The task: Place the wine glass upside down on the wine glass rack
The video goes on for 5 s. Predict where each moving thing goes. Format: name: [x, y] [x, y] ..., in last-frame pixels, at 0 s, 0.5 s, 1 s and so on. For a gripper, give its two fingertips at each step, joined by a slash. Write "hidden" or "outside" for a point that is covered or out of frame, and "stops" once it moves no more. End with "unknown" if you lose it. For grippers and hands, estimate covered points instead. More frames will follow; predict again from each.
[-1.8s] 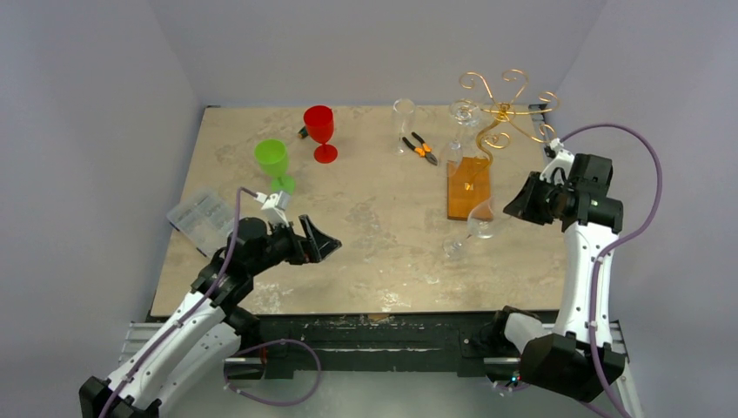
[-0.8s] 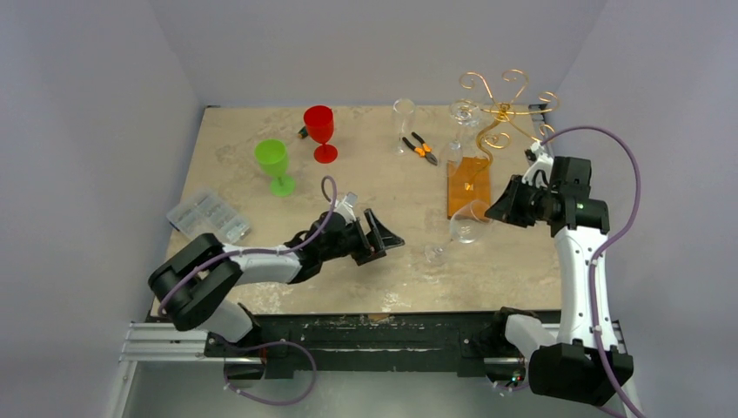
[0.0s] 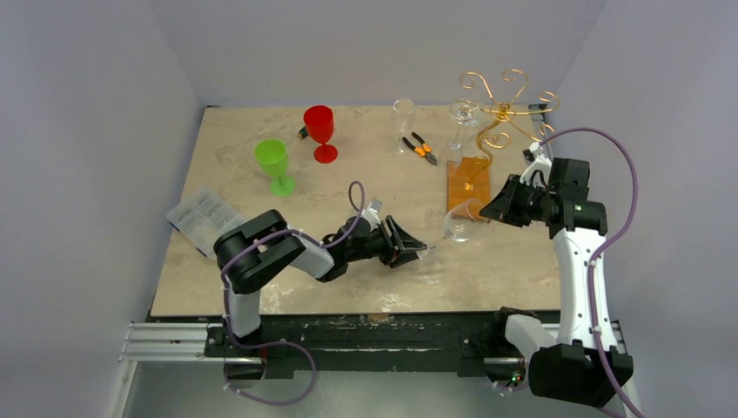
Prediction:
clear wine glass: [454, 227] [450, 229] [442, 230] [425, 233] [412, 239] [395, 240] [386, 229] [393, 212] [399, 208] [410, 209] [419, 212]
robot's left gripper: [420, 254]/[425, 247] [424, 250]/[424, 250] [411, 255]/[411, 255] [390, 256]/[390, 256] [373, 250]/[373, 250] [343, 217]/[343, 217] [345, 199]/[345, 199] [376, 187]/[376, 187] [394, 203]/[394, 203] [405, 211]/[405, 211] [415, 213]/[415, 213]
robot's right gripper: [482, 212]/[482, 212] [482, 213]/[482, 213] [476, 210]/[487, 213] [470, 213]/[490, 211] [476, 209]/[498, 198] [475, 196]/[491, 184] [468, 198]/[480, 188] [467, 191]/[477, 184] [464, 190]/[468, 191] stops

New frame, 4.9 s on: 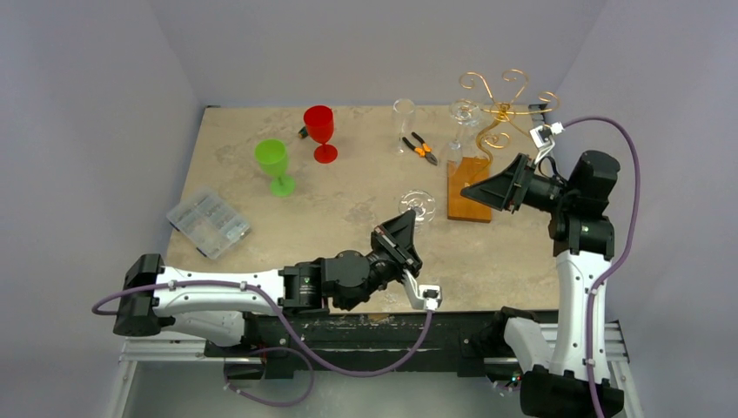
clear wine glass: [417, 211] [430, 214] [439, 217] [444, 218] [448, 218] [455, 217] [470, 215] [488, 210] [501, 198] [509, 185] [504, 179]
robot's left gripper: [413, 213]/[413, 213] [431, 220]/[431, 220] [434, 220]/[434, 220] [440, 221]/[440, 221] [443, 222]/[443, 222] [432, 222]/[434, 244] [330, 180]/[355, 218] [311, 193]/[338, 228] stops
robot's right gripper: [463, 190]/[467, 191] [460, 195]/[464, 195] [454, 204]/[456, 205] [452, 210]/[452, 211] [451, 212]/[451, 212] [460, 208]/[460, 208] [479, 208]/[479, 208] [497, 203]/[497, 203] [510, 190]/[510, 190] [522, 171]/[522, 171] [518, 163]/[519, 163]

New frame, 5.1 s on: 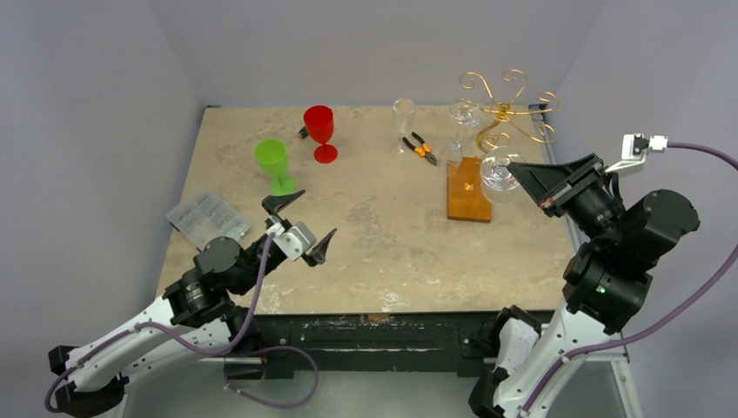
clear wine glass: [502, 178] [498, 164] [526, 113] [536, 69] [531, 31] [513, 27] [510, 36] [507, 45] [505, 54] [501, 63] [498, 70]
robot's right gripper: [517, 163]/[517, 163] [515, 154]/[515, 154] [533, 121]/[533, 121] [592, 30]/[592, 30] outside [520, 4]/[520, 4] [510, 13]/[510, 13] [505, 18]/[505, 18] [500, 29]/[500, 29] [494, 38]/[494, 38] [491, 46]/[491, 46]

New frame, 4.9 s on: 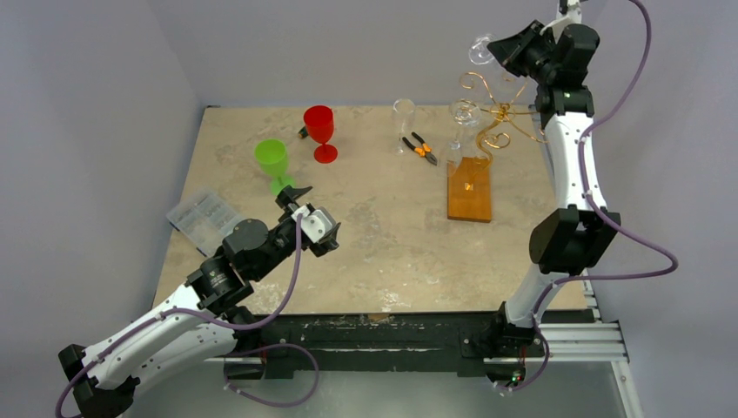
clear wine glass: [498, 69] [497, 74] [496, 78] [499, 82] [502, 85] [509, 86] [517, 89] [523, 91] stops
robot's right gripper: [491, 45]/[491, 45] [489, 55]/[489, 55] [490, 55]/[490, 55] [492, 58]/[492, 58] [493, 62]/[493, 62] [500, 64]/[500, 64] [511, 67]/[511, 67] [518, 65]/[518, 65] [517, 63]/[517, 63] [519, 59]/[519, 59] [521, 57]/[521, 57]

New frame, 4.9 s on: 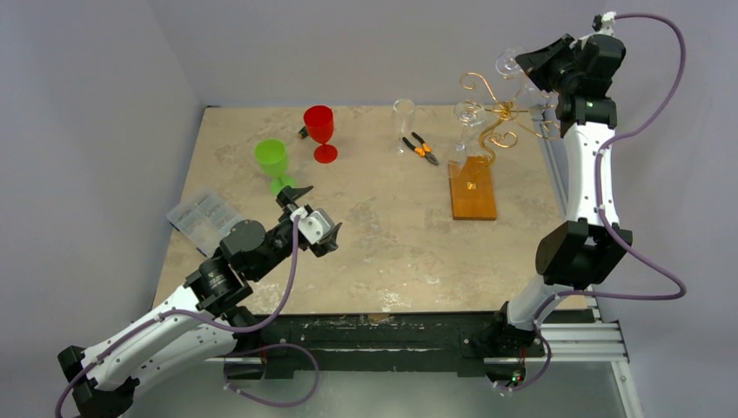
clear wine glass: [526, 87] [524, 87] [522, 86] [520, 88] [519, 90] [519, 91] [519, 91] [517, 91] [514, 91] stops
robot's right gripper: [520, 58]/[520, 58] [521, 55]/[521, 55] [518, 57]/[518, 57] [513, 64]/[513, 64] [513, 66]/[513, 66] [514, 67]/[515, 68] [515, 68]/[515, 69] [514, 70]/[515, 72] [513, 73]/[514, 76] stops

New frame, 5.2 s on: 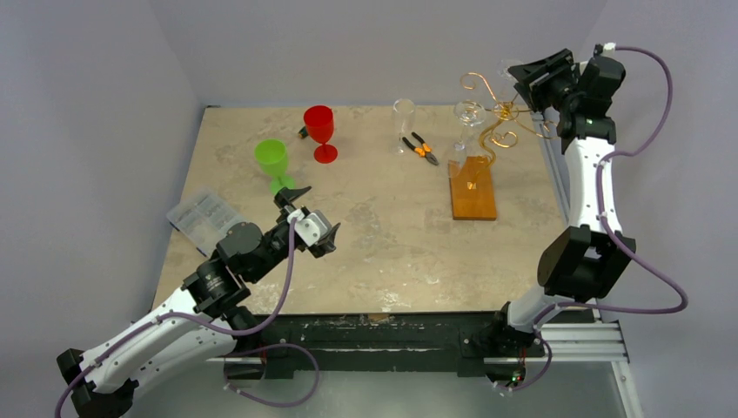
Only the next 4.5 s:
robot's left gripper: [312, 189]/[338, 221] [311, 189]/[338, 220] [315, 170]/[345, 197] [346, 145]/[375, 155] [386, 100]/[411, 97] [413, 90]/[433, 80] [407, 97]/[428, 88] [360, 102]/[386, 105] [309, 164]/[339, 177] [298, 180]/[328, 195]
robot's right gripper: [512, 69]/[516, 82] [519, 61]/[523, 73] [513, 72]/[522, 73] [499, 128]/[514, 118] [483, 195]/[498, 184] [474, 222]/[486, 212] [479, 215]/[493, 202] [480, 221]/[492, 206] [472, 238]/[476, 227] [468, 252]/[468, 237]

